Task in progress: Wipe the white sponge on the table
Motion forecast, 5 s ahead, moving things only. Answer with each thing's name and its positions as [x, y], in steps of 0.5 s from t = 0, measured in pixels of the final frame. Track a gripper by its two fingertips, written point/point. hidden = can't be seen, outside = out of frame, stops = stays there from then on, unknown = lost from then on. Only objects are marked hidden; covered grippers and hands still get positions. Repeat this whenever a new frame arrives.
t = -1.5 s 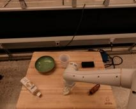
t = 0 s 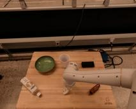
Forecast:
white sponge: [67, 91] [67, 90] [74, 87] [75, 87] [74, 86] [72, 84] [68, 85] [68, 89] [74, 90] [76, 87] [71, 84]
robot's right gripper: [68, 89]/[67, 89] [69, 89]/[68, 89] [77, 87]/[76, 86] [77, 86]/[76, 85] [76, 84]/[75, 84] [73, 83]/[73, 82] [68, 83]/[68, 83] [69, 88]/[68, 87] [77, 89]/[76, 88] [78, 84]/[77, 84] [73, 81]/[72, 80]

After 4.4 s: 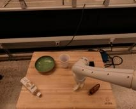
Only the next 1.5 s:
white sponge: [77, 87] [72, 84] [68, 83] [66, 83]
robot's right gripper: [78, 86]/[77, 85] [74, 81]/[73, 81] [69, 81]/[68, 81] [69, 81]/[69, 81]

